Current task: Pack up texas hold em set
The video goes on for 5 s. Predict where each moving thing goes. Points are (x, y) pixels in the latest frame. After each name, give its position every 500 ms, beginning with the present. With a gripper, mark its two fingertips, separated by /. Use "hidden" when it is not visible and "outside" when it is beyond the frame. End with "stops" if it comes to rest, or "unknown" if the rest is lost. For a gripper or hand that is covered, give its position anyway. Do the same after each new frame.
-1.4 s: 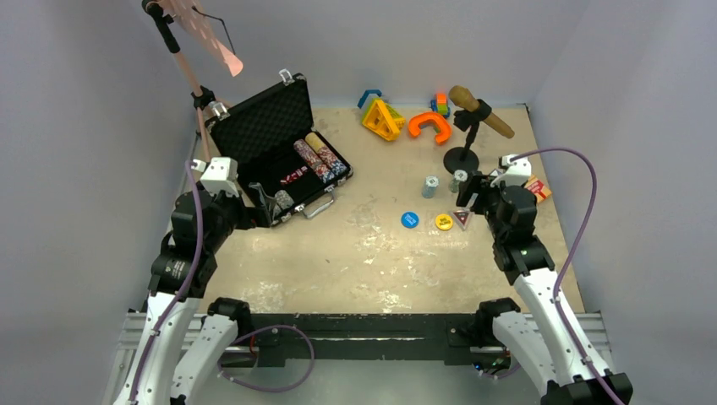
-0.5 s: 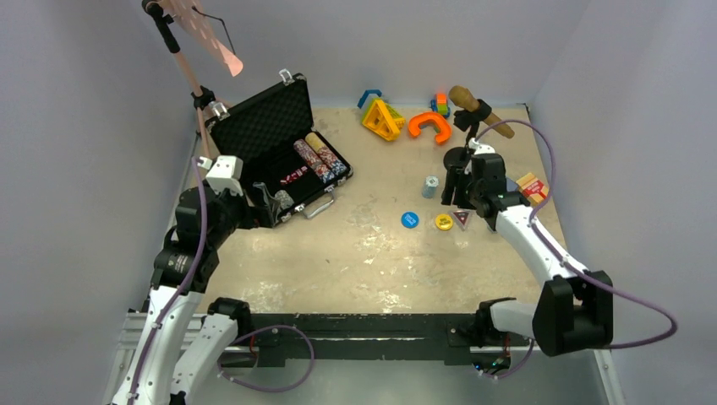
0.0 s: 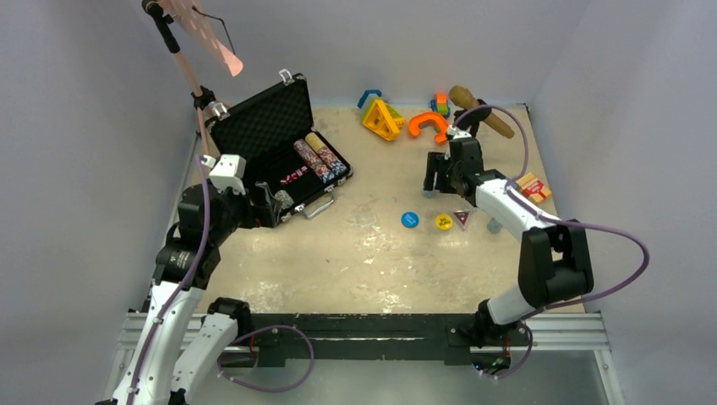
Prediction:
light blue chip stack: (430, 187) (430, 187) (430, 187) (418, 189) (387, 214) (366, 228) (362, 228) (362, 228) (362, 228) (362, 228) (357, 224)
robot's left gripper: (247, 197)/(280, 201) (249, 198)/(281, 202) (250, 198)/(282, 202) (267, 199)/(296, 209) (334, 209)/(349, 229) (353, 215)/(365, 238) (357, 221)/(367, 241) (357, 229)/(364, 241) (358, 229)/(365, 242) (359, 230)/(364, 240) (354, 228)/(361, 237)
robot's right gripper: (426, 183)/(449, 184) (424, 180)/(442, 181) (426, 182)/(438, 182) (418, 177)/(429, 176) (382, 209)/(388, 205) (366, 223)/(369, 219) (361, 226)/(364, 222) (360, 224)/(363, 220) (360, 224)/(363, 220) (359, 224)/(363, 220) (363, 209)/(375, 199)

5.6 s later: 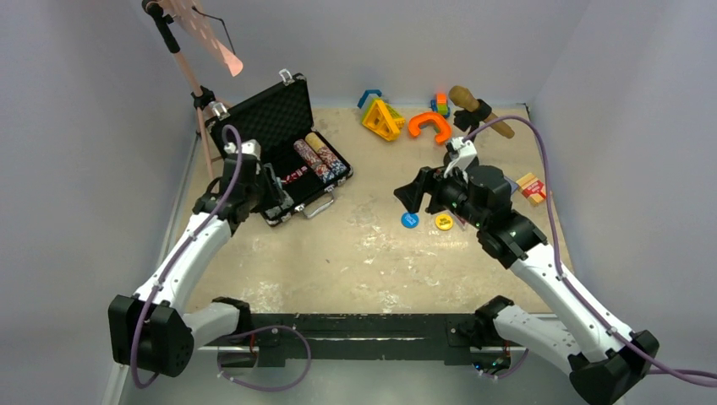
robot's left gripper: (270, 199)/(283, 195) (254, 197)/(265, 189) (253, 192)/(264, 184) (253, 194)/(264, 187) (246, 188)/(266, 176) (247, 168)/(257, 163) (247, 166)/(253, 163) (255, 181)/(266, 176) (251, 189)/(270, 180) (247, 197)/(270, 181) (249, 195)/(264, 183)
robot's right gripper: (395, 190)/(419, 184) (415, 188)/(441, 180) (422, 190)/(449, 182) (421, 190)/(448, 183) (423, 191)/(450, 184) (424, 192)/(450, 186) (425, 193)/(451, 187) (422, 192)/(449, 187) (390, 185)/(411, 177) (394, 185)/(414, 176) (396, 189)/(417, 180)

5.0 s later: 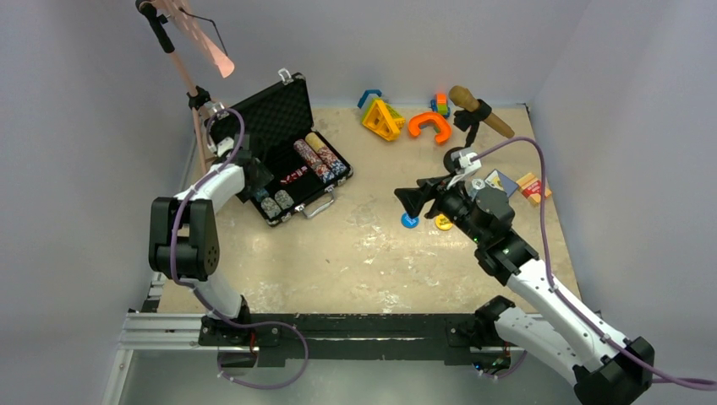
light blue chip stack: (258, 192) (259, 193) (259, 194) (262, 198) (267, 204) (267, 204) (267, 204) hidden hidden hidden hidden
robot's left gripper: (249, 195)/(264, 183) (253, 195)/(263, 187) (255, 196)/(263, 188) (260, 203)/(269, 195) (262, 206)/(270, 198) (257, 209)/(275, 195) (244, 196)/(271, 185) (259, 193)/(286, 193) stops
robot's right gripper: (396, 189)/(417, 180) (400, 189)/(421, 180) (405, 190)/(427, 181) (407, 191)/(429, 182) (408, 191)/(430, 184) (410, 192)/(433, 185) (435, 187)/(469, 186) (483, 192)/(516, 204) (490, 207)/(514, 218) (489, 213)/(508, 222) (492, 215)/(505, 221)

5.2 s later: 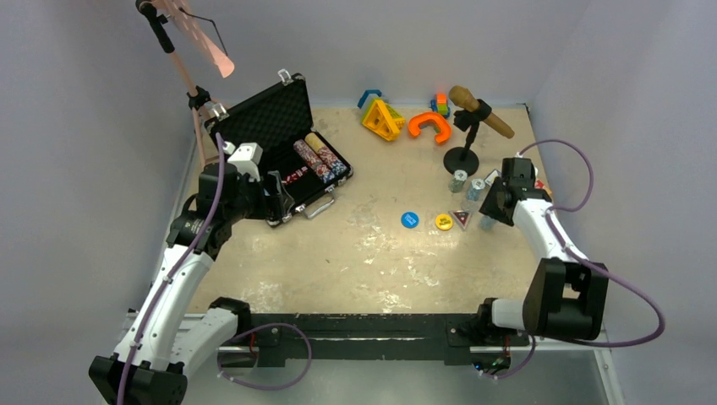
light blue chip stack: (488, 220) (420, 226) (349, 232) (347, 232) (345, 232) (313, 220) (268, 202) (249, 188) stops
robot's left gripper: (265, 199)/(292, 200) (316, 212)/(334, 223) (341, 227)/(353, 243) (339, 232)/(349, 243) (340, 235)/(348, 243) (317, 215)/(327, 219) (253, 201)/(264, 194) (242, 184)/(252, 176) (246, 186)/(255, 177) stops
robot's right gripper: (486, 212)/(499, 218) (397, 199)/(409, 199) (345, 229)/(352, 227) (342, 229)/(348, 228) (341, 230)/(348, 227) (370, 197)/(385, 192) (382, 203)/(398, 197) (391, 207)/(408, 198) stops

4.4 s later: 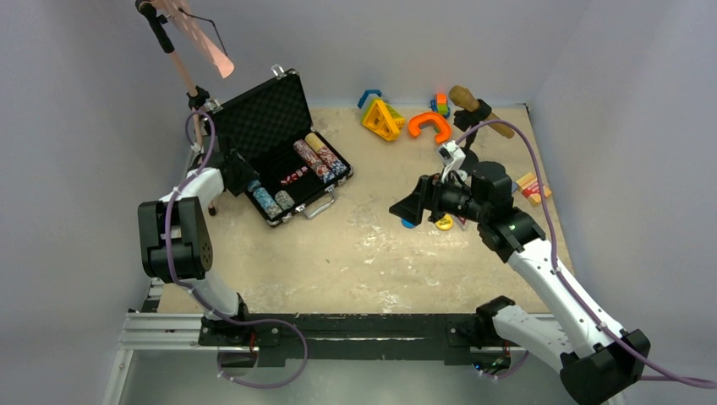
light blue chip stack: hidden hidden hidden hidden (473, 196) (473, 197) (474, 192) (481, 187) (462, 192) (379, 222) (351, 225)
robot's left gripper: (247, 186)/(256, 177) (246, 188)/(258, 176) (245, 183)/(257, 172) (252, 174)/(270, 165) (275, 188)/(294, 191) (289, 195)/(305, 201) (290, 196)/(306, 202) (290, 196)/(306, 202) (297, 198)/(313, 206) (339, 222)/(348, 236) (345, 225)/(356, 241)
robot's right gripper: (390, 208)/(407, 200) (390, 208)/(408, 201) (394, 205)/(413, 198) (418, 192)/(444, 191) (465, 176)/(488, 181) (475, 188)/(497, 194) (472, 182)/(490, 186) (472, 185)/(483, 187) (481, 173)/(494, 176) (384, 208)/(393, 204) (352, 224)/(357, 221)

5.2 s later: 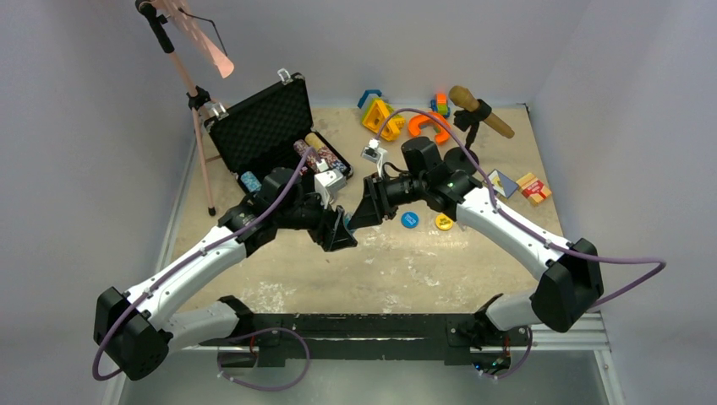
light blue chip stack: (348, 223) (348, 223) hidden hidden (267, 182) (267, 182) hidden hidden hidden hidden hidden
robot's left gripper: (346, 226)/(357, 242) (349, 229)/(355, 238) (330, 215)/(339, 221) (276, 197)/(286, 192) (261, 184)/(271, 177) (261, 182)/(271, 174) (259, 180)/(273, 170) (264, 180)/(276, 172) (273, 185)/(284, 178) stops
robot's right gripper: (350, 225)/(354, 221) (349, 224)/(354, 220) (362, 196)/(379, 189) (375, 196)/(396, 190) (386, 196)/(407, 190) (385, 197)/(407, 193) (386, 200)/(408, 196) (387, 201)/(409, 196) stops

